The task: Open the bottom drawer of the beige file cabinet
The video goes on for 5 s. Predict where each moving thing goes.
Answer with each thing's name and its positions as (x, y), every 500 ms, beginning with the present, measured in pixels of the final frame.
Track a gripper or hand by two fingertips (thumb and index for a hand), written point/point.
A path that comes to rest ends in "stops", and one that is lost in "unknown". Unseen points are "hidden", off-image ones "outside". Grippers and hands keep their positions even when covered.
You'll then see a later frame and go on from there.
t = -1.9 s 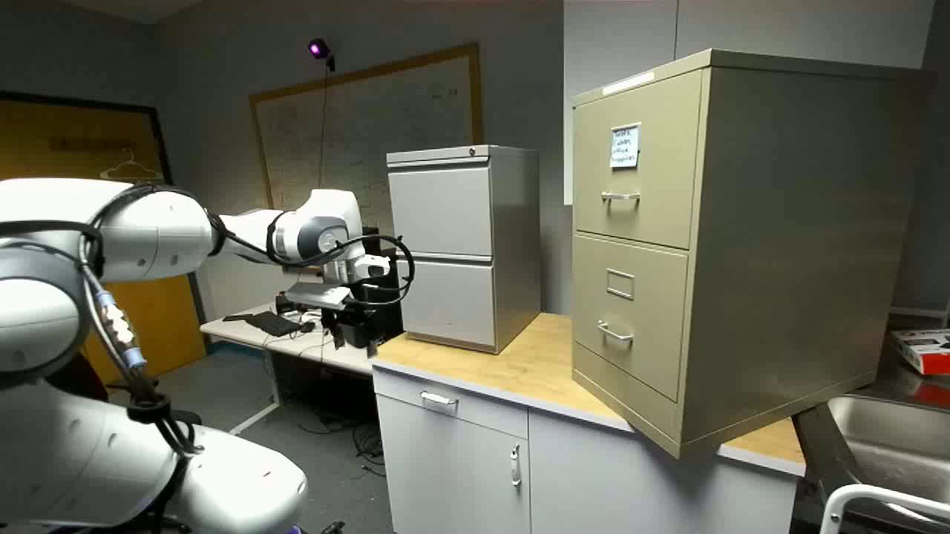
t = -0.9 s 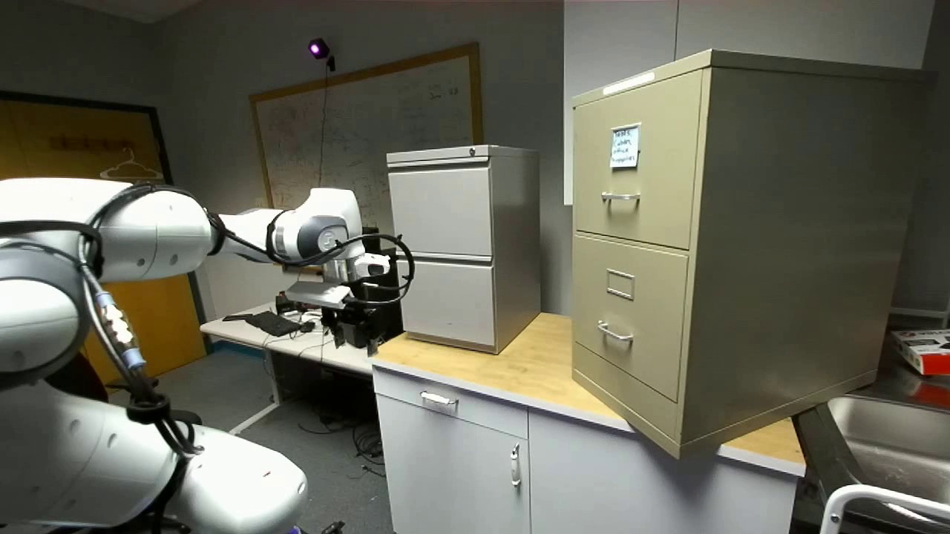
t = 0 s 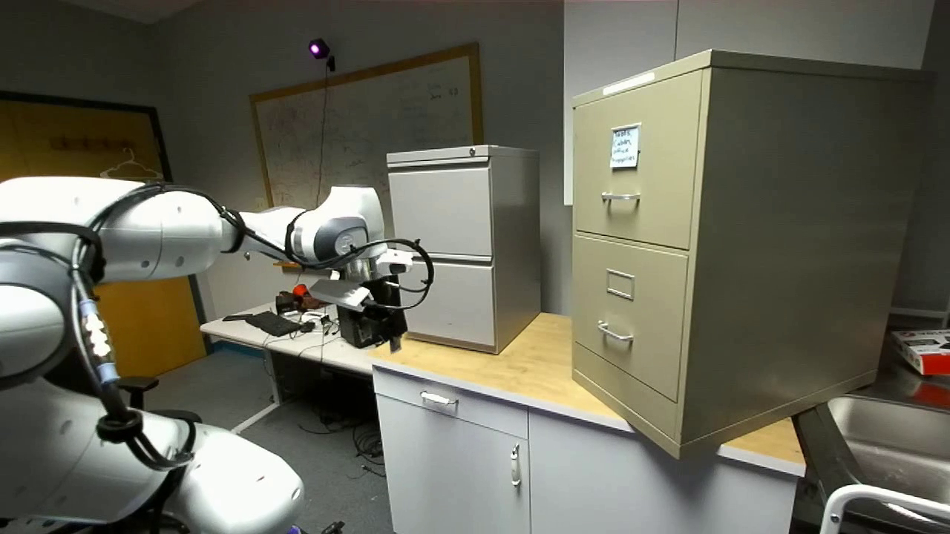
human hand: outside outside outside outside (27, 413)/(22, 425) (36, 411)/(28, 423) (46, 411)/(40, 423) (47, 416)/(42, 428) (47, 420)/(41, 432) (47, 425)/(41, 437) (47, 429)/(40, 441)
gripper: (396, 348)/(368, 338) (439, 319)/(415, 305) (485, 303)/(467, 283) (522, 311)/(512, 282) (558, 316)/(556, 285) (580, 326)/(583, 296) (596, 346)/(603, 317) (604, 359)/(613, 333) (600, 355)/(611, 331) (588, 348)/(601, 324) (587, 350)/(604, 326)

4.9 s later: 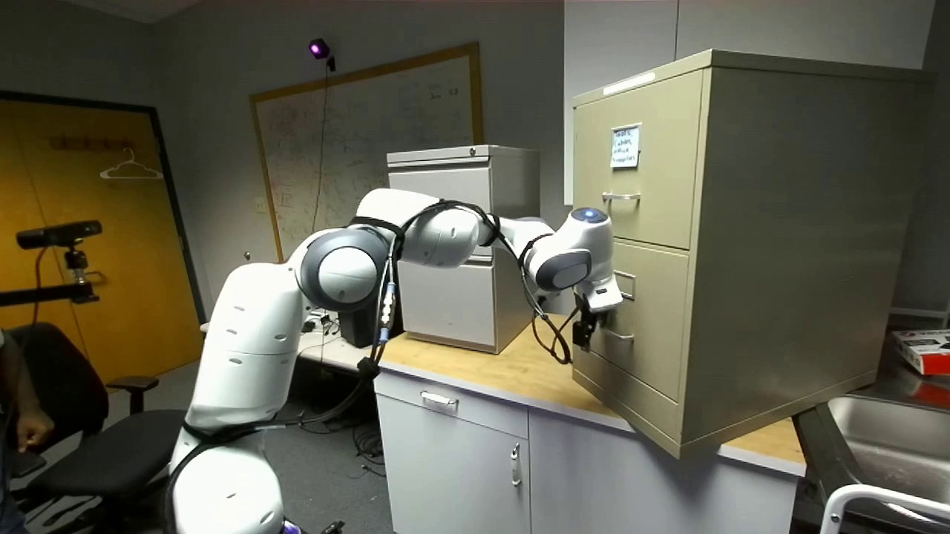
beige file cabinet drawer: (628, 314) (628, 314) (628, 314) (628, 314) (627, 315) (623, 317) (613, 321) (599, 327) (585, 333) (576, 337) (567, 341)
human hand: (47, 429)/(40, 441) (46, 429)/(39, 441) (45, 430)/(38, 442) (47, 430)/(39, 442) (43, 432)/(36, 444) (7, 436)/(3, 448) outside outside outside outside outside
gripper: (587, 350)/(603, 326) (590, 357)/(612, 333) (596, 366)/(620, 343) (605, 346)/(612, 336) (603, 337)/(606, 331) (597, 338)/(600, 332) (582, 342)/(584, 335) (553, 348)/(556, 341) (520, 357)/(523, 349) (498, 362)/(501, 354) (488, 367)/(492, 356)

